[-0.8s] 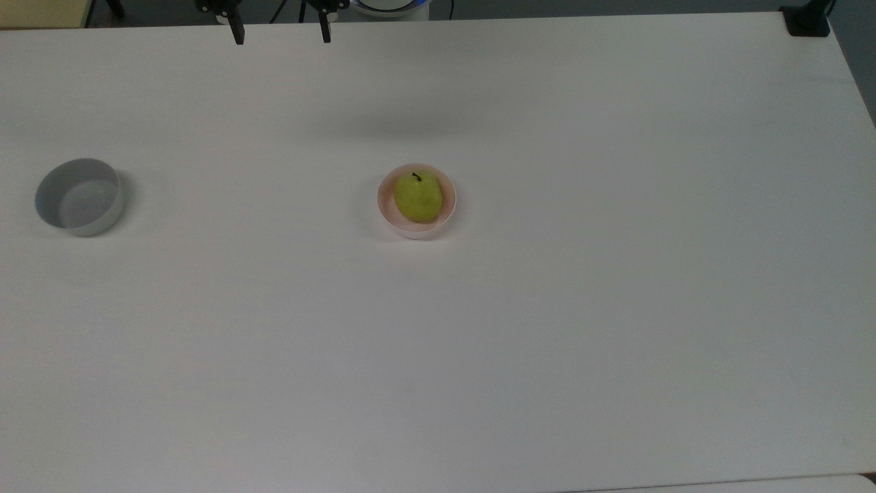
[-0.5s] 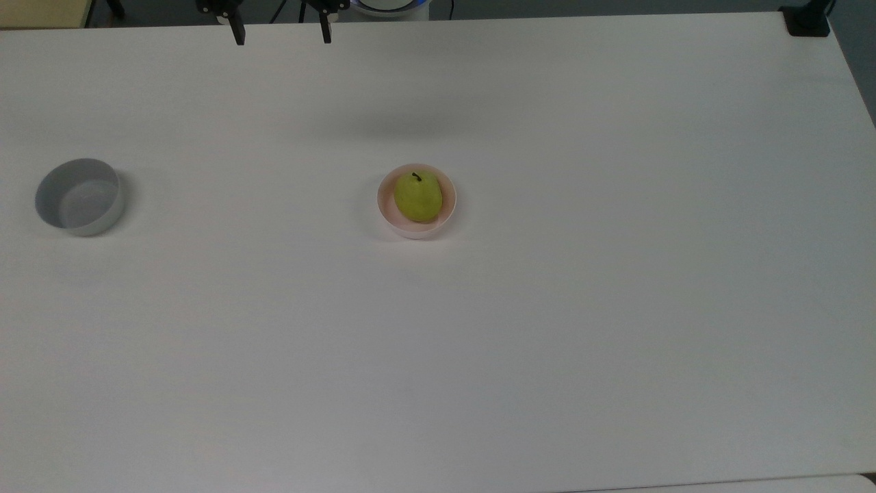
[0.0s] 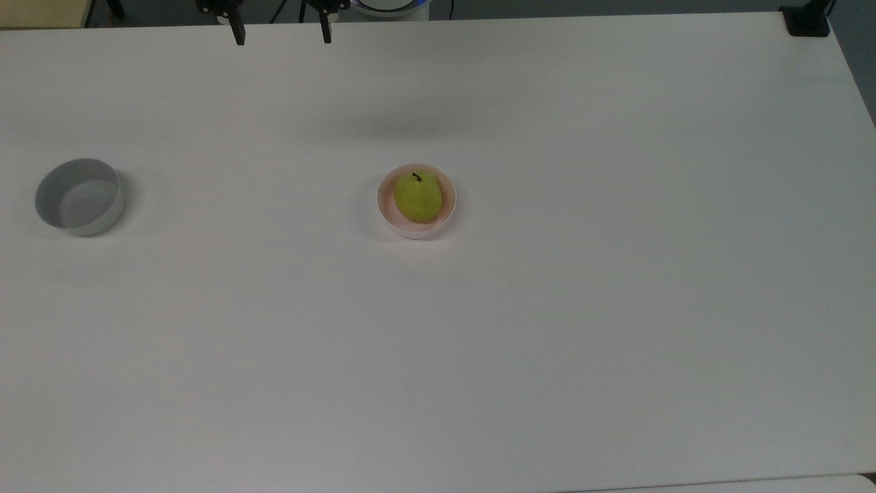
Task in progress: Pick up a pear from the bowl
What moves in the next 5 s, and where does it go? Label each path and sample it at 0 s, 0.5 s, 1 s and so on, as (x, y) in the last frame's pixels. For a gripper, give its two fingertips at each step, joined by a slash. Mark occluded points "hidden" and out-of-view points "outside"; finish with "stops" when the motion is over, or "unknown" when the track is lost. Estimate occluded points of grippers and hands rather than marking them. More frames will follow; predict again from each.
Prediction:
green pear: (418, 197) (418, 197) (418, 197) (418, 197) (418, 197) (419, 197) (421, 198) (418, 190) (396, 142) (367, 82) (341, 60)
black two-finger gripper: (241, 44)/(327, 42) (247, 51)/(332, 34) (292, 75)/(364, 48) (343, 127)/(411, 99) (385, 176)/(447, 152) (399, 189)/(443, 173) (407, 198)/(441, 185) (403, 189)/(437, 177) (378, 139)/(417, 129) (347, 78)/(389, 71) (318, 56)/(362, 48)

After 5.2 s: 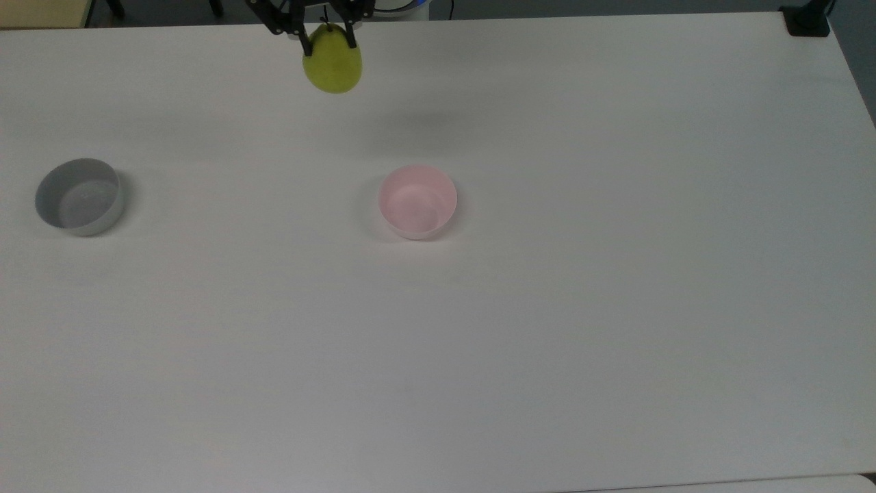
green pear: (333, 59) (255, 71) (193, 109) (206, 172) (231, 199) (242, 205) stops
black two-finger gripper: (308, 55)/(353, 47) (229, 66)/(274, 59) (166, 102)/(210, 97) (179, 167)/(219, 164) (204, 192)/(241, 190) (211, 195)/(255, 190) (201, 186)/(265, 178) (202, 123)/(273, 120) (215, 36)/(300, 33) (249, 16)/(333, 13) (261, 41)/(345, 38)

